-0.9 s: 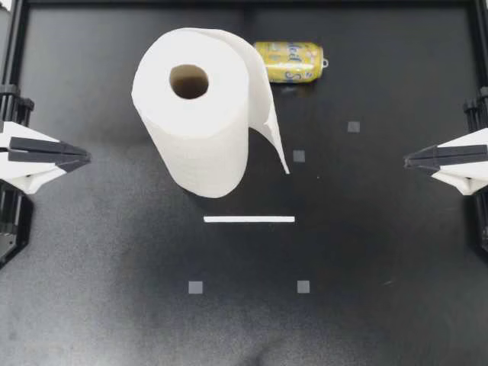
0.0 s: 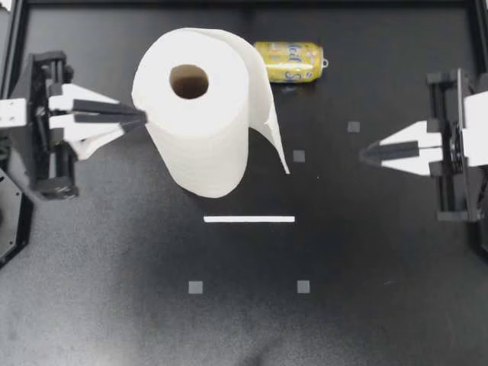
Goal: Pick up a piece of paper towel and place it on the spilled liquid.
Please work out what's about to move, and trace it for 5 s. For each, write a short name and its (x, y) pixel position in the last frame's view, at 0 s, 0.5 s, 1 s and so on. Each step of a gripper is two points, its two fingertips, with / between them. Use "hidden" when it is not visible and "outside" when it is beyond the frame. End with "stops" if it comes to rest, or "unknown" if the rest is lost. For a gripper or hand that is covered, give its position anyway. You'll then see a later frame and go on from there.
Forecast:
white paper towel sheet: (259, 99) (259, 99) (259, 99) (259, 99) (259, 99) (260, 98) (269, 102) (287, 118) (313, 114) (350, 116) (352, 109)
left gripper: (146, 115)/(146, 120) (164, 88)/(164, 94) (167, 85)/(167, 90) (166, 85)/(166, 91) (165, 85)/(165, 91) (165, 85)/(165, 91) (165, 85)/(165, 91) (165, 85)/(165, 91) (166, 79)/(166, 85) stops
right gripper: (360, 153)/(360, 158) (359, 159)/(356, 165) (327, 174)/(323, 180) (311, 149)/(282, 173) (299, 114)/(265, 141) (288, 96)/(260, 112) (289, 101)/(273, 103) (303, 104)/(299, 107) (347, 101)/(344, 104) (400, 88)/(396, 91) (394, 73)/(391, 76)

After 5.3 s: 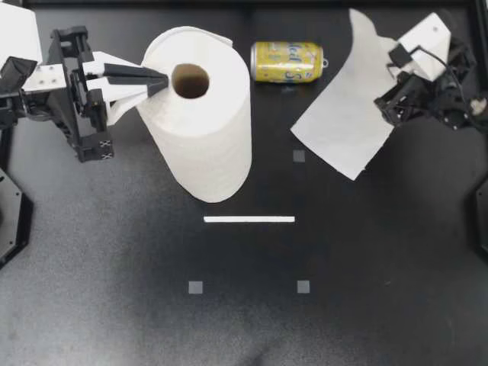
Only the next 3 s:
white paper towel sheet: (353, 104) (354, 90) (357, 80) (359, 75) stops
left gripper: (169, 78)/(169, 84) (169, 78)/(169, 84) (168, 78)/(168, 84) (167, 78)/(167, 84) (166, 77)/(166, 83) (142, 83)/(142, 90) (117, 89)/(117, 96)
right gripper: (391, 64)/(388, 67) (379, 47)/(377, 50) (377, 39)/(374, 42) (380, 27)/(375, 33) (389, 9)/(379, 22) (366, 37)/(360, 49) (342, 65)/(340, 75)

